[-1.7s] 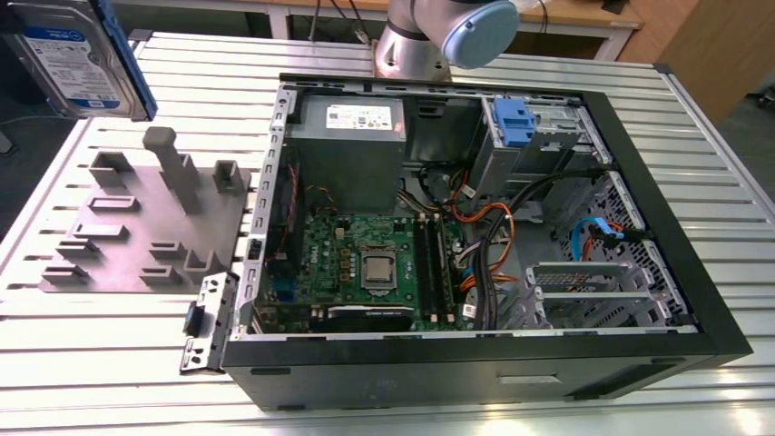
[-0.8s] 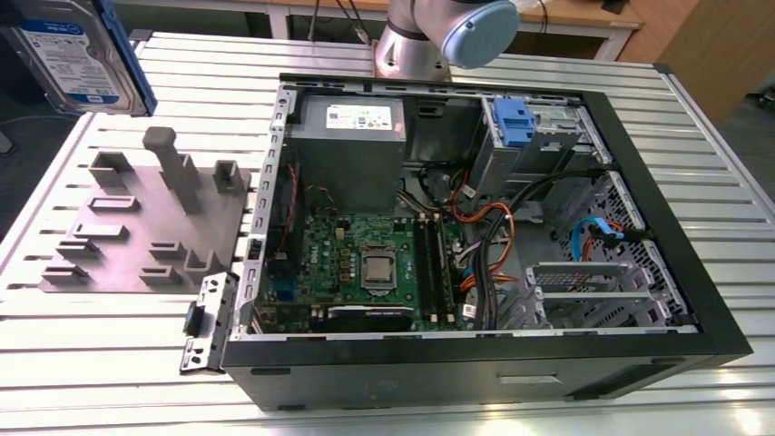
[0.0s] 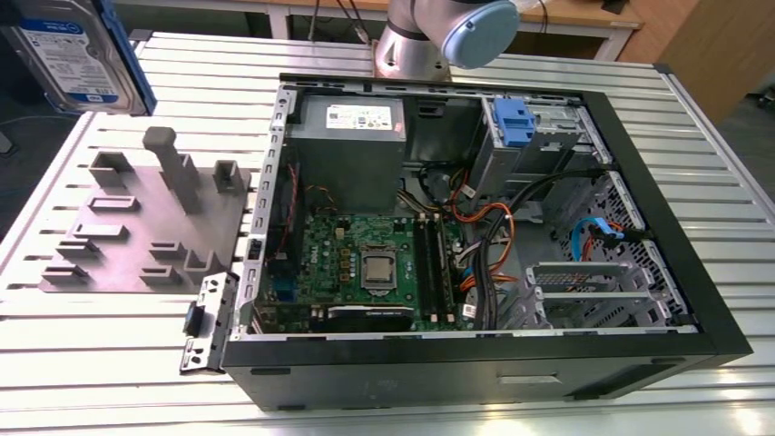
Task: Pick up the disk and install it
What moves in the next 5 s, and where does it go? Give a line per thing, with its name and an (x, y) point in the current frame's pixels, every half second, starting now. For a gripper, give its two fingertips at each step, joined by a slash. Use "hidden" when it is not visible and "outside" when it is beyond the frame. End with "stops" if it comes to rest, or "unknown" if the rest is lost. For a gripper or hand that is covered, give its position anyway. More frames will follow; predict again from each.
hard disk in blue caddy: (79, 52) (77, 50) (76, 48) (74, 46) (74, 44) (73, 42) (72, 40) stops
gripper: (32, 15)/(18, 30) (30, 12)/(16, 27) (28, 9)/(14, 24) (27, 7)/(12, 21) (25, 4)/(10, 19) (23, 2)/(8, 16) outside/(6, 13) outside/(4, 11) stops

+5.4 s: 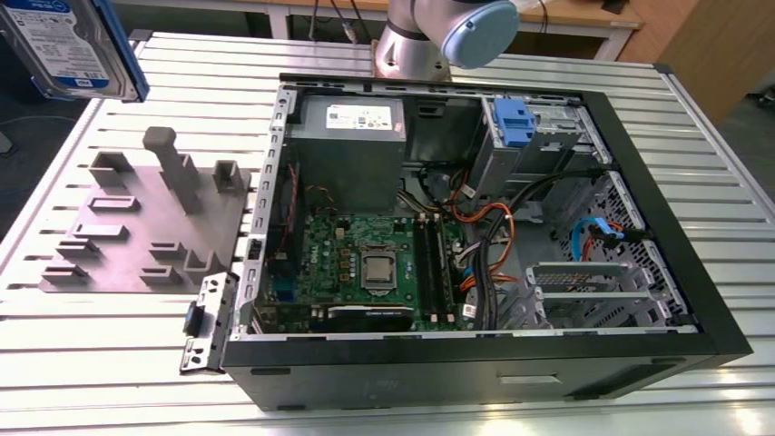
hard disk in blue caddy: (69, 36) (68, 35) (67, 33) (65, 30) (65, 28) (64, 25) (63, 23) (62, 21) (61, 19) stops
gripper: outside/(2, 8) outside/(2, 7) outside outside outside outside outside outside outside outside outside

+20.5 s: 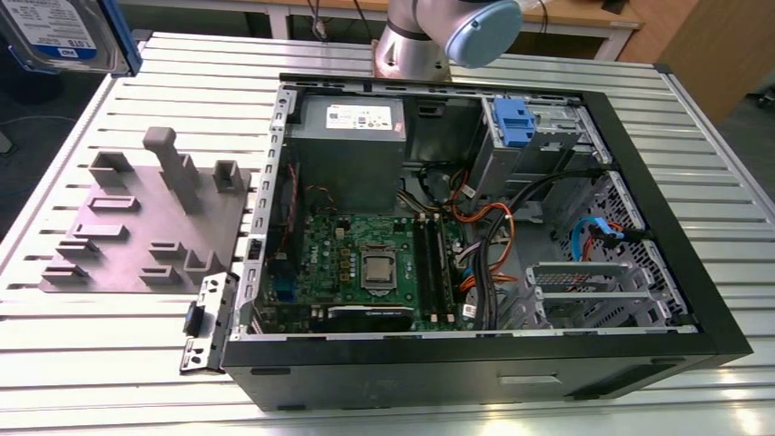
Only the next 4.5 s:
hard disk in blue caddy: (61, 10) (58, 11) (56, 12) (54, 11) (52, 12) (49, 12) stops

